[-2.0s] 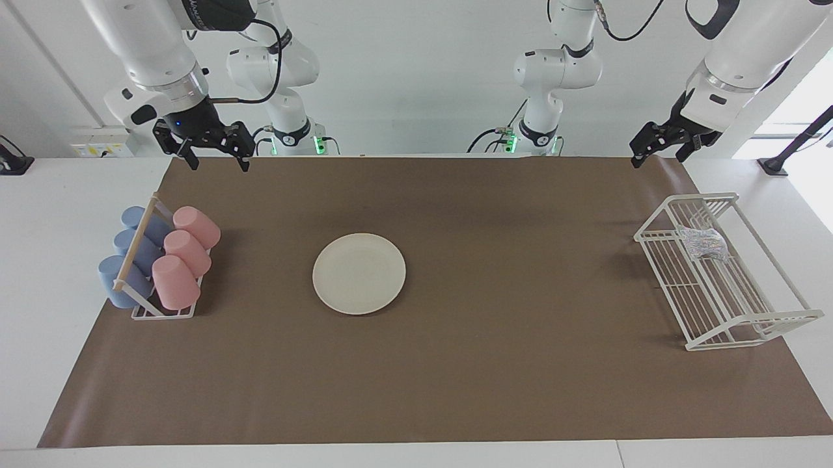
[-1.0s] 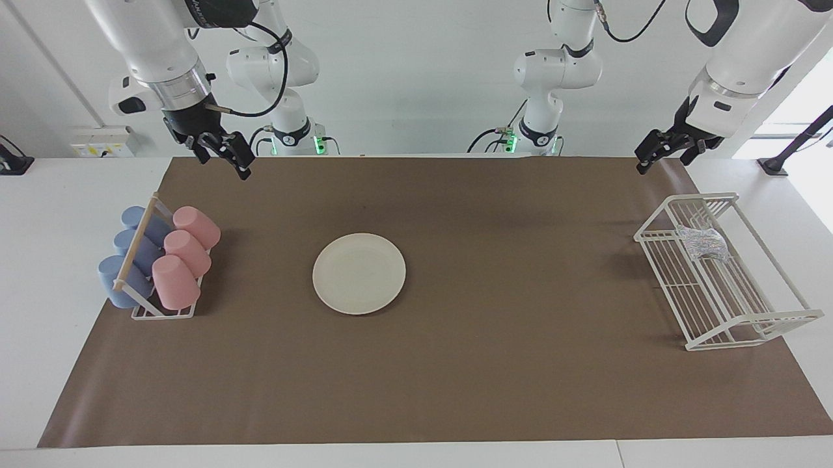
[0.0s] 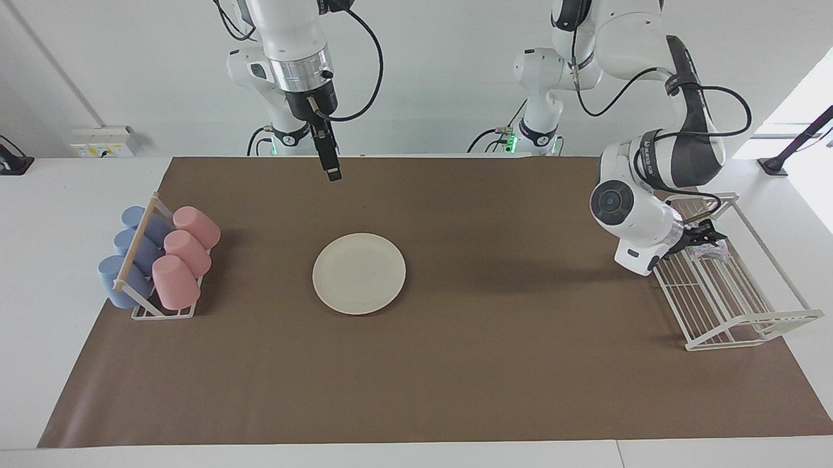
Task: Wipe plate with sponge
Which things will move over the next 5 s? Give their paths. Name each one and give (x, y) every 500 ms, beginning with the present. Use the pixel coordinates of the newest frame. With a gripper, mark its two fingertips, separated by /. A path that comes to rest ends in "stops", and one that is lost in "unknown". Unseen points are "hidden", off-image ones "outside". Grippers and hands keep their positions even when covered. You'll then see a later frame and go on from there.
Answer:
silver mesh sponge: (703, 243) (703, 243) (704, 244) (689, 233) (631, 193) (577, 165) (516, 149) (468, 128) (463, 121) stops
robot's left gripper: (670, 255)/(715, 241) (680, 261)/(719, 248) (698, 256)/(701, 255) (696, 247)/(698, 245) (636, 208)/(638, 207) (595, 177)/(596, 177) (531, 157)/(531, 157) (481, 137)/(481, 138) (474, 130)/(474, 131) stops
robot's right gripper: (329, 150)/(336, 179) (351, 146)/(355, 176) (358, 145)/(359, 175) (357, 141)/(359, 171) (357, 140)/(360, 170) (370, 133)/(378, 162) (399, 122)/(407, 151) (428, 110)/(435, 137) (435, 105)/(444, 130) (443, 106)/(452, 130) (448, 108)/(454, 132)

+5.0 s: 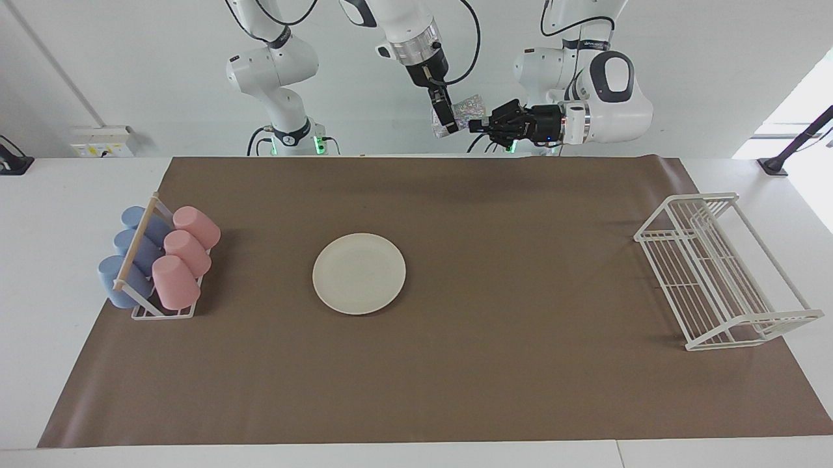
silver mesh sponge: (459, 116) (460, 115) (460, 115) (429, 138) (397, 213) (378, 251) (364, 261) (342, 272) (376, 265) (353, 272) (350, 273)
robot's left gripper: (471, 125)/(471, 126) (470, 123)/(469, 124) (470, 121)/(469, 126) (478, 109)/(474, 136) (478, 112)/(476, 138) (487, 111)/(493, 137) (500, 124)/(517, 147) (524, 146)/(548, 163) (549, 168)/(578, 176) (561, 180)/(590, 182) (561, 181)/(590, 182)
robot's right gripper: (449, 109)/(454, 132) (457, 120)/(458, 123) (456, 120)/(457, 123) (428, 143)/(429, 146) (390, 220)/(391, 222) (372, 257)/(373, 259) (352, 270)/(354, 272) (339, 277)/(340, 279) (377, 267)/(378, 269) (345, 280)/(347, 282) (345, 280)/(346, 282)

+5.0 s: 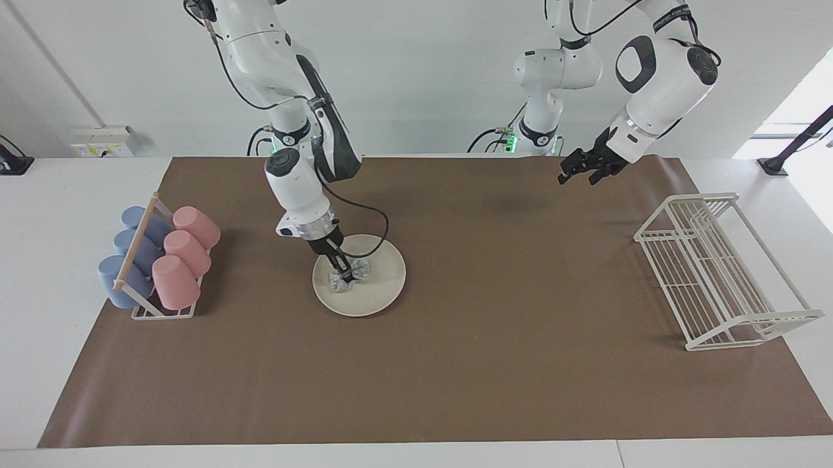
silver mesh sponge: (350, 273) (380, 263) (389, 215) (396, 152) (412, 126) (414, 125) (414, 126) (414, 126) (416, 129) (424, 138) (469, 170)
robot's left gripper: (561, 181)/(590, 182) (561, 181)/(590, 182) (557, 181)/(584, 182) (525, 159)/(537, 169) (492, 124)/(496, 143) (442, 116)/(450, 136) (429, 113)/(438, 131) (425, 121)/(427, 125) (425, 123)/(426, 124) (434, 132)/(435, 133) (478, 163)/(480, 163)
robot's right gripper: (350, 278)/(351, 280) (378, 266)/(379, 268) (387, 221)/(388, 223) (388, 147)/(390, 150) (412, 129)/(414, 131) (410, 131)/(412, 134) (410, 132)/(412, 134) (410, 132)/(411, 134) (402, 132)/(408, 141) (345, 146)/(376, 164) (285, 170)/(327, 176)

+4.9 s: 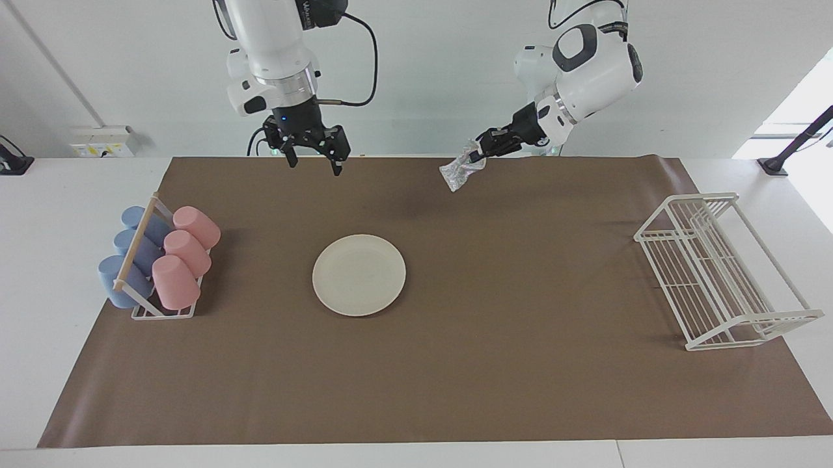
silver mesh sponge: (462, 168) (504, 183) (555, 196) (597, 199) (651, 199) (699, 225) (705, 241) stops
robot's left gripper: (472, 159)/(473, 159) (511, 176)/(514, 176) (556, 188)/(560, 187) (592, 188)/(595, 187) (642, 188)/(645, 186) (692, 216)/(696, 214) (696, 236)/(699, 234) (690, 239)/(693, 237) (681, 245)/(703, 232) (672, 249)/(707, 228) (659, 228)/(700, 203)
robot's right gripper: (297, 166)/(337, 174) (229, 178)/(275, 178) (197, 175)/(245, 173) (185, 173)/(234, 173) (180, 172)/(228, 172) (162, 171)/(210, 173) stops

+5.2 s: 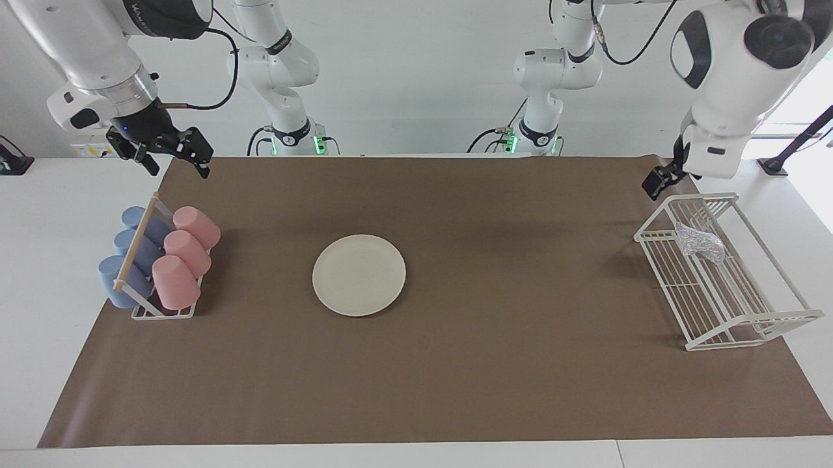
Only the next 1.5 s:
robot's left gripper: (656, 199)/(695, 179) (635, 155)/(673, 145) stops

